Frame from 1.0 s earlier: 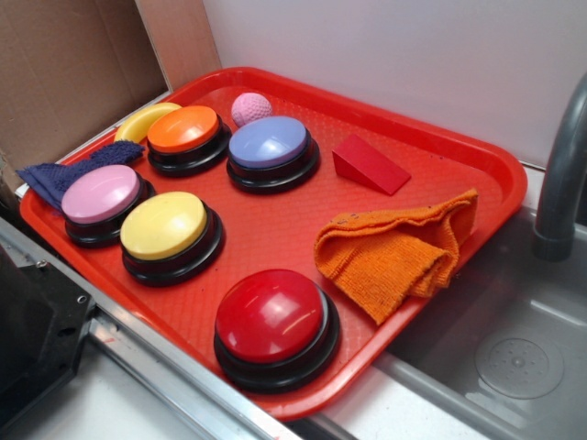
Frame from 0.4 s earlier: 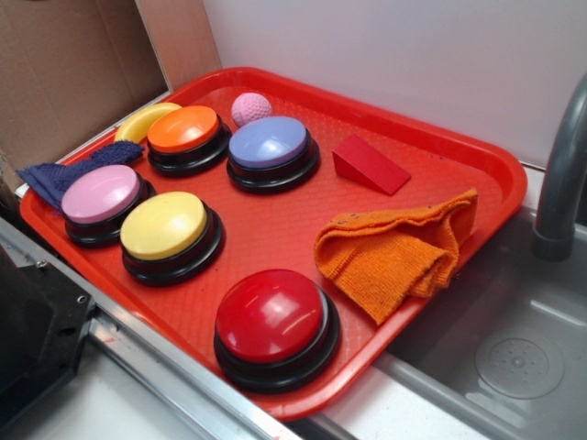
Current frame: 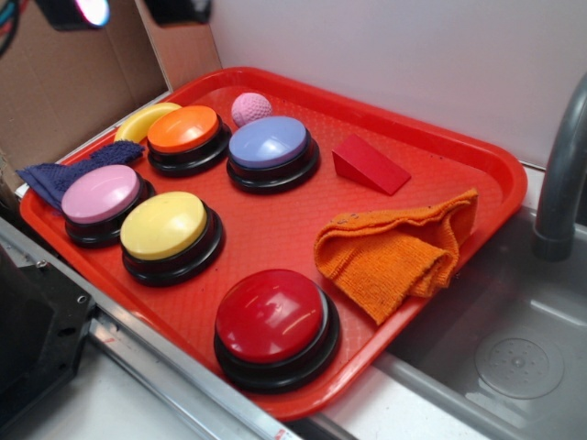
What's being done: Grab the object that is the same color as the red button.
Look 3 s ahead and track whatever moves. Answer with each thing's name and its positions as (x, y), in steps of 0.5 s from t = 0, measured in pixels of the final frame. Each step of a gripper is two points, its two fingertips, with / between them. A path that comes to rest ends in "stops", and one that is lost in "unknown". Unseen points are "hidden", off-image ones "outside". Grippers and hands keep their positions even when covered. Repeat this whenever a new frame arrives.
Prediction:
red wedge block: (369, 165) (369, 165) (369, 165) (369, 165) (369, 166) (360, 153) (331, 109)
robot's right gripper: (101, 31)/(181, 23) (257, 115)/(332, 84) (324, 156)/(380, 120) (330, 171)/(379, 137) (335, 176)/(376, 149) (334, 170)/(380, 156) (282, 81)/(341, 76)

